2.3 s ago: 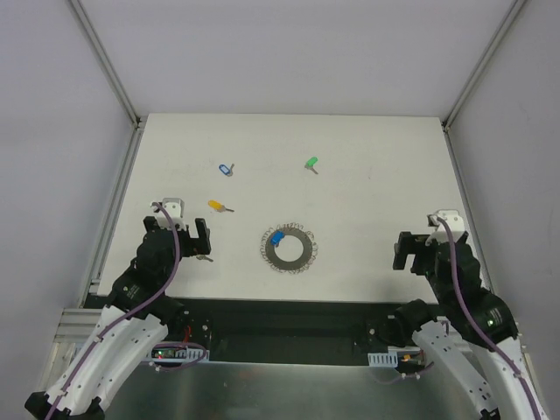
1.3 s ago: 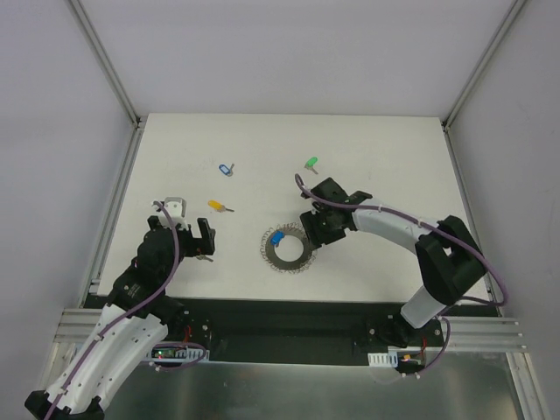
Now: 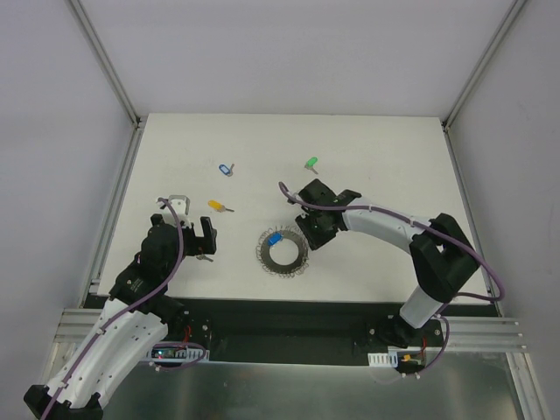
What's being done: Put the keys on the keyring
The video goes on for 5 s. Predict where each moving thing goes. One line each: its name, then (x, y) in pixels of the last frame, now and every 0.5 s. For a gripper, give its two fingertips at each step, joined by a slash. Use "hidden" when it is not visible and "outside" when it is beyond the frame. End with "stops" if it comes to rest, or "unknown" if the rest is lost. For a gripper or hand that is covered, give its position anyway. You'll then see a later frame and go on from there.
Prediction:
metal disc with keyrings: (283, 252) (283, 252) (283, 252) (283, 252) (285, 251) (285, 251) (286, 252) (287, 254) (287, 207) (284, 220) (289, 228)
key with blue tag: (275, 239) (275, 239) (275, 239) (275, 239) (279, 239) (279, 239) (281, 240) (283, 241) (290, 211) (290, 239) (295, 255)
robot's right gripper: (312, 247)/(317, 244) (299, 228)/(306, 225) (293, 227)/(300, 225) (294, 230)/(300, 229) (301, 229)/(308, 228) (292, 224)/(298, 224) (293, 226)/(294, 226) (287, 223)/(287, 223) (293, 198)/(293, 198) (300, 245)/(301, 244) (300, 239)/(312, 235)

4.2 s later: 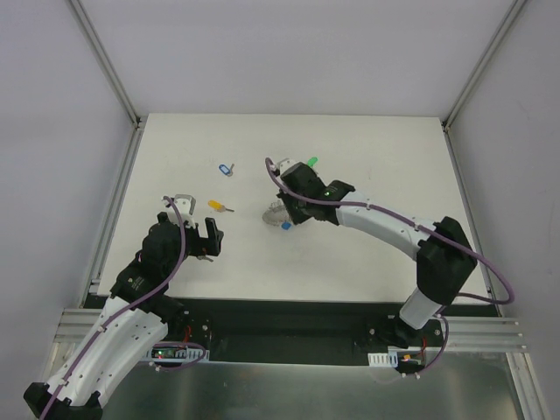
metal disc with keyrings: (280, 213) (288, 226) (289, 228) (289, 228) (289, 228) (288, 227) (296, 226) (299, 222) (287, 227) (286, 240) (285, 225)
key with blue tag: (286, 225) (294, 252) (295, 255) (295, 255) (295, 255) (295, 255) (294, 243) (294, 232) hidden hidden hidden
robot's left gripper: (192, 226)/(222, 231) (193, 227)/(224, 232) (194, 227)/(224, 232) (194, 227)/(224, 232) (194, 226)/(224, 232) (193, 226)/(223, 231) (199, 223)/(229, 232) (233, 182)/(254, 210) (265, 182)/(271, 216) (287, 202)/(287, 215) (287, 208)/(287, 213)
robot's right gripper: (293, 214)/(293, 214) (295, 250)/(307, 243) (302, 238)/(313, 235) (309, 241)/(315, 235) (310, 244)/(313, 239) (310, 241)/(310, 240) (307, 222)/(307, 222) (301, 200)/(301, 200) (292, 208)/(292, 208) (287, 212)/(287, 212) (286, 210)/(286, 210)

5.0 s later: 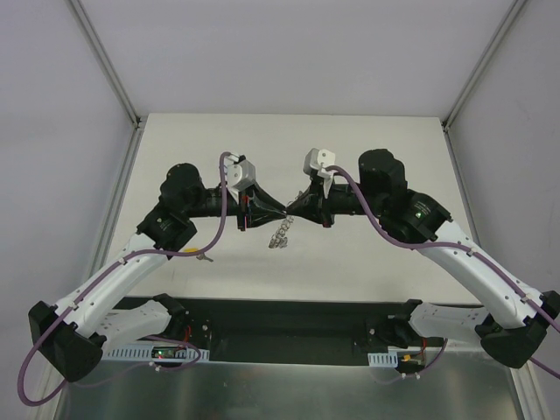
metal disc with keyrings: (285, 222) (280, 232) (277, 229) (268, 234) (260, 239) (253, 243) (257, 238) (258, 237) (258, 237) (255, 240) (249, 244)
key with green tag: hidden hidden (312, 165) (312, 165) (312, 165) (312, 165) (312, 165) (312, 170) (310, 194) (304, 216) (300, 228)
robot's left gripper: (287, 208)/(287, 213) (289, 211)/(289, 211) (282, 212)/(282, 213) (269, 218)/(269, 218) (259, 222)/(259, 223) (256, 225)/(256, 225) (254, 224)/(255, 224) (254, 223)/(254, 224) (254, 225)/(255, 225) (252, 228)/(253, 228) (248, 228)/(249, 228)
robot's right gripper: (286, 210)/(286, 210) (286, 207)/(286, 207) (291, 197)/(308, 171) (305, 164)/(327, 161) (306, 160)/(319, 161) (306, 165)/(314, 166) (307, 162)/(311, 163) (312, 167)/(312, 167) (312, 193)/(312, 193) (298, 228)/(298, 228) (295, 221)/(302, 219)

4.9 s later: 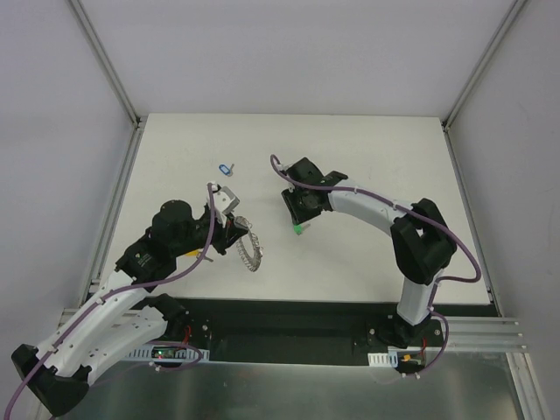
metal disc with keyrings: (248, 244) (250, 242) (252, 241) (253, 241) (250, 243) (249, 244) (250, 238) (270, 216) (283, 219) (288, 223) (291, 228)
key with green tag: (300, 228) (300, 228) (300, 228) hidden hidden hidden (302, 222) (313, 202) (316, 203) (310, 211) (307, 215)
robot's left gripper: (249, 228)/(249, 228) (248, 229)/(248, 229) (248, 229)/(248, 229) (248, 229)/(248, 229) (248, 229)/(248, 229) (248, 229)/(248, 230) (249, 224)/(250, 224) (266, 197)/(267, 197) (283, 201)/(283, 202) (288, 207)/(288, 208) (293, 212)/(293, 212)
robot's right gripper: (295, 222)/(302, 219) (299, 234)/(305, 232) (298, 232)/(302, 231) (297, 233)/(301, 232) (300, 235)/(302, 234) (300, 234)/(300, 234) (305, 220)/(305, 220) (314, 197)/(314, 197) (317, 199)/(317, 199) (313, 207)/(313, 207) (306, 214)/(306, 214)

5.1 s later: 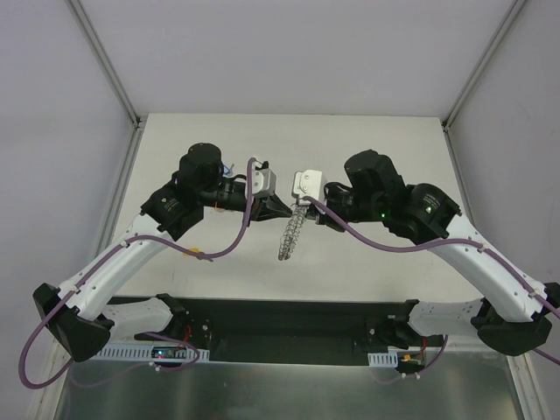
robot's left gripper: (294, 213)/(294, 213) (296, 213)/(296, 214) (297, 213)/(297, 214) (298, 214)/(298, 215) (298, 213)/(298, 214) (298, 213)/(298, 214) (298, 214)/(298, 215) (299, 214)/(299, 215) (299, 215)/(299, 215) (304, 214)/(304, 215) (306, 213)/(306, 213)

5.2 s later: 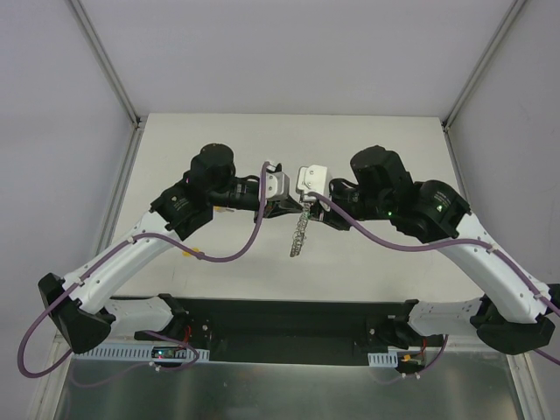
metal disc with keyrings: (300, 228) (302, 228) (304, 227) (304, 231) (304, 232) (304, 233) (304, 231) (304, 229) (306, 223) (306, 218) (304, 216)
key with blue tag: hidden hidden hidden hidden (312, 244) hidden hidden hidden hidden (314, 231) hidden
robot's right gripper: (310, 216)/(311, 209) (321, 213)/(322, 208) (314, 216)/(315, 212) (314, 216)/(315, 213) (315, 213)/(315, 210) (314, 214)/(314, 214) (315, 215)/(315, 215) (313, 214)/(313, 214) (315, 216)/(317, 206) (312, 209)/(316, 198) (313, 202)/(313, 202)

